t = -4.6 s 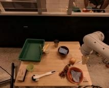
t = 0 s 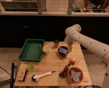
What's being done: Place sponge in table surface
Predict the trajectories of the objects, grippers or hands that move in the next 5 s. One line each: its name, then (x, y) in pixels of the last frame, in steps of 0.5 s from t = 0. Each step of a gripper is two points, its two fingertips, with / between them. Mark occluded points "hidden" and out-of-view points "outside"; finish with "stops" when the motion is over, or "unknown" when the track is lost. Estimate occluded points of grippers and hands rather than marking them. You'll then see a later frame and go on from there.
robot's right gripper: (70, 52)/(66, 42) (69, 51)/(65, 41) (68, 51)/(64, 41) (66, 50)/(63, 41) (65, 50)/(63, 41) (65, 50)/(62, 41) (64, 51)/(62, 41) (65, 52)/(63, 42) (64, 53)/(64, 43) (63, 53)/(64, 43) (64, 54)/(64, 44)

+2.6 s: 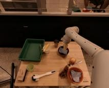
robot's right gripper: (65, 50)/(62, 41) (64, 51)/(62, 41) (65, 52)/(63, 42) (64, 53)/(64, 43) (64, 53)/(64, 43) (64, 54)/(64, 44) (64, 53)/(64, 46) (64, 53)/(64, 46) (63, 54)/(64, 46) (64, 53)/(64, 47) (64, 50)/(64, 49)

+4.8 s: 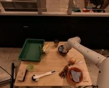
blue-grey sponge: (63, 50) (61, 50) (60, 51) (59, 52) (58, 53) (57, 53) (55, 54) (55, 55) (56, 55) (56, 56) (56, 56)
robot's right gripper: (64, 51)/(64, 49) (64, 49)/(64, 48) (63, 47)/(63, 46) (61, 47)/(60, 46) (59, 49)/(59, 48) (58, 52)/(57, 51) (57, 55)/(57, 54) (57, 57)/(56, 56) (57, 57)/(56, 56) (57, 57)/(57, 56) (58, 57)/(57, 56)

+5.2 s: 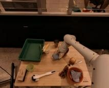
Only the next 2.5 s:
blue-grey sponge: (56, 56) (57, 56) (56, 57) (55, 59) (55, 61) (55, 62)
robot's right gripper: (58, 57)/(57, 56) (59, 57)/(58, 56) (60, 59)/(56, 55) (59, 62)/(51, 55) (59, 63)/(51, 56) (61, 63)/(53, 55)

